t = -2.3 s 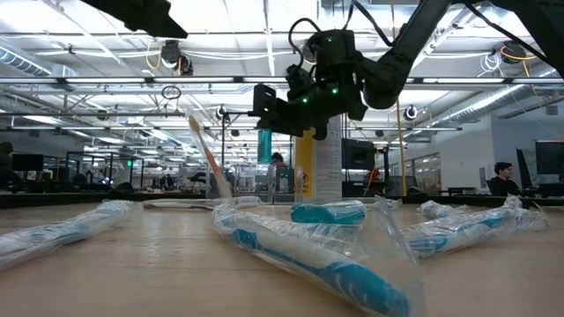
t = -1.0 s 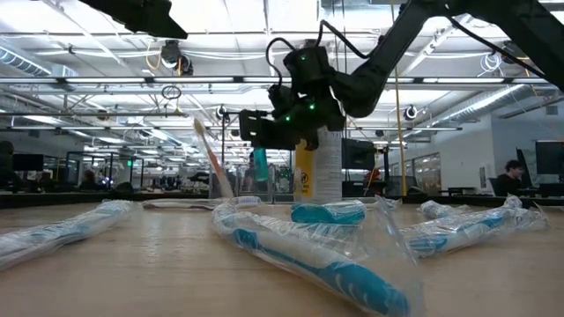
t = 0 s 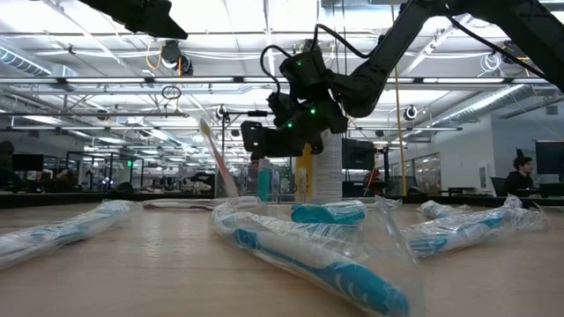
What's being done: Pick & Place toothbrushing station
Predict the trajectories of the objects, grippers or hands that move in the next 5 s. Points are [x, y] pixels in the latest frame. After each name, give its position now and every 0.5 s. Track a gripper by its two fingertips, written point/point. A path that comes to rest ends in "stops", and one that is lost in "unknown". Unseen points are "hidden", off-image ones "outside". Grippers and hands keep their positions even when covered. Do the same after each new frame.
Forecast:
wrapped blue toothbrush: [348, 204] [348, 204] [348, 204] [349, 204] [350, 204] [350, 204] [347, 203] [332, 160] [306, 119] [278, 80] [276, 87]
robot's left gripper: [176, 32]/[186, 36] [176, 32]/[186, 36] [174, 42]/[184, 45] [172, 52]/[182, 54] [170, 51]/[181, 54] [174, 68]/[186, 72] [187, 65]/[199, 70] [185, 54]/[197, 59] [203, 68]/[211, 67] [234, 64]/[234, 45] [258, 104]/[262, 85]
robot's right gripper: [257, 154]/[269, 154] [257, 128]/[269, 127] [318, 120]/[327, 118] [349, 146]/[350, 144] [365, 185]/[364, 184] [373, 212]/[371, 209] [381, 231]/[380, 229] [356, 168]/[355, 167] [329, 104]/[328, 102] [291, 79]/[290, 76] [287, 81]/[286, 78]

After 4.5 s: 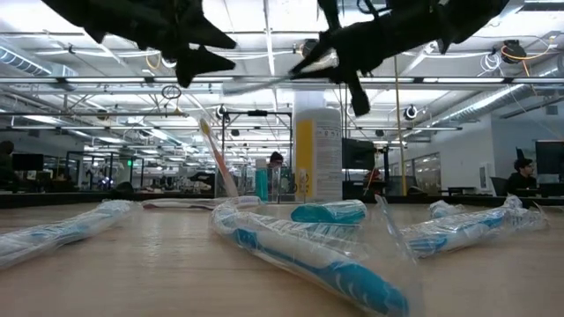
wrapped blue toothbrush: [278, 80] [276, 87] [275, 85] [273, 82] [258, 63] [244, 43] [260, 42] [269, 41] [274, 45] [279, 47] [283, 55]
robot's left gripper: [234, 64]/[234, 45] [258, 104]/[262, 85] [261, 108]/[263, 98] [261, 100]/[261, 97] [240, 73]/[240, 71] [240, 59]/[241, 58] [262, 59]/[263, 58] [270, 58]/[271, 56] [271, 60]/[272, 58] [270, 66]/[271, 65] [267, 75]/[272, 71]
robot's right gripper: [291, 79]/[290, 76] [287, 81]/[286, 78] [288, 82]/[286, 77] [298, 83]/[295, 71] [303, 47]/[305, 36] [299, 49]/[304, 47] [297, 30]/[298, 37] [296, 19]/[298, 31] [298, 21]/[299, 27] [297, 27]/[297, 28] [296, 31]/[296, 32]

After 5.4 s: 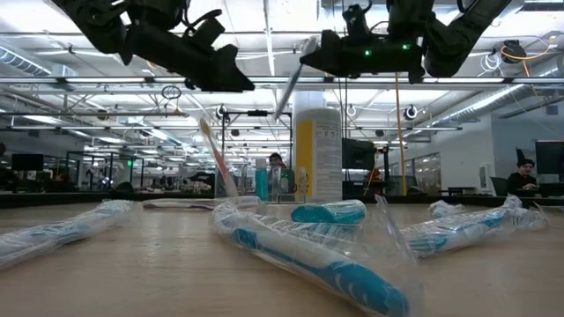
wrapped blue toothbrush: [293, 79] [295, 107] [291, 144] [294, 150] [302, 156] stops
wrapped purple and white toothbrush: [201, 203] [201, 203] [201, 203] [201, 203] [201, 203] [201, 203] [201, 203] [201, 203] [199, 203] [196, 199] [189, 158]
robot's left gripper: [244, 88]/[255, 87] [235, 94]/[245, 94] [233, 98]/[243, 98] [237, 87]/[247, 86] [236, 92]/[246, 91] [240, 100]/[248, 96] [224, 128]/[219, 121] [216, 178]/[215, 181] [232, 197]/[229, 203] [226, 210]/[224, 212] [227, 166]/[227, 166]
robot's right gripper: [301, 60]/[301, 60] [292, 89]/[293, 89] [289, 123]/[290, 123] [293, 134]/[299, 134] [327, 116]/[334, 115] [333, 92]/[339, 93] [322, 56]/[329, 57] [326, 44]/[333, 45] stops

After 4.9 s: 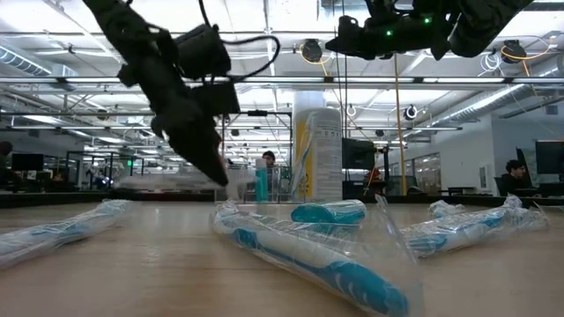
wrapped purple and white toothbrush: [186, 180] [200, 70] [219, 42] [230, 82] [236, 123] [237, 137] [239, 152] [241, 164] stops
robot's left gripper: [225, 185]/[225, 185] [227, 60]/[227, 60] [232, 18]/[232, 18] [239, 57]/[239, 57] [248, 100]/[248, 99] [249, 128]/[250, 128] [245, 139]/[247, 138] [235, 128]/[244, 128] [222, 88]/[230, 86] [230, 43]/[236, 42] [236, 52]/[241, 54]
robot's right gripper: [326, 45]/[332, 46] [325, 46]/[332, 48] [324, 51]/[331, 52] [325, 50]/[331, 52] [325, 50]/[331, 52] [324, 51]/[331, 53] [324, 56]/[330, 57] [324, 61]/[330, 62] [317, 68]/[321, 70] [311, 28]/[307, 33] [305, 47]/[296, 56]

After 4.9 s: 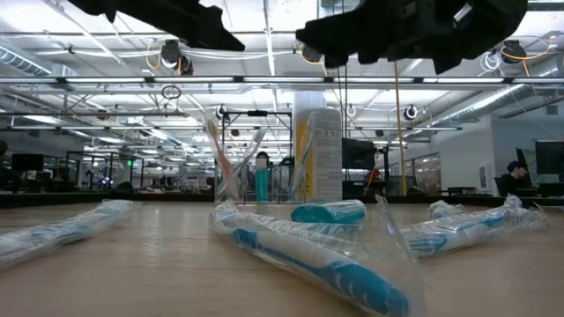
small teal mouthwash bottle: [329, 213] [330, 213] [334, 213] [333, 213] [332, 213] [340, 214] [340, 214] [332, 213] [315, 187] [297, 154] [279, 116]
robot's left gripper: [238, 47]/[243, 48] [229, 58]/[235, 60] [226, 67]/[231, 69] [223, 73]/[229, 75] [223, 75]/[229, 77] [223, 75]/[228, 77] [221, 80]/[226, 82] [221, 80]/[226, 82] [221, 80]/[226, 82] [237, 77]/[240, 74] [255, 109]/[257, 103]
robot's right gripper: [304, 27]/[296, 34] [330, 160]/[313, 166] [372, 228]/[342, 223] [365, 228]/[331, 212] [367, 228]/[343, 218] [380, 229]/[349, 217] [379, 226]/[343, 211] [373, 226]/[350, 217] [339, 209]/[325, 198] [314, 144]/[307, 132] [301, 111]/[296, 99]

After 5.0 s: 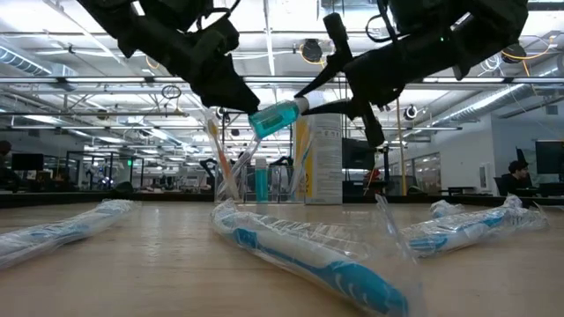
small teal mouthwash bottle: [279, 116] [277, 106] [270, 92] [269, 89] [266, 68] [268, 54] [280, 58] [283, 63] [284, 64] [283, 83] [277, 98]
robot's left gripper: [255, 109]/[257, 103] [259, 111]/[262, 102] [262, 105]/[263, 97] [263, 104]/[263, 100] [262, 89]/[262, 87] [258, 68]/[260, 66] [278, 69]/[278, 67] [279, 74]/[280, 72] [279, 77]/[280, 72] [265, 95]/[271, 94] [233, 94]/[240, 97]
robot's right gripper: [301, 111]/[296, 99] [298, 100]/[294, 88] [290, 88]/[287, 76] [291, 91]/[287, 73] [309, 83]/[310, 64] [293, 51]/[294, 58] [288, 34]/[288, 43] [288, 38]/[289, 43] [288, 38]/[289, 43] [287, 61]/[289, 63] [276, 68]/[280, 69]

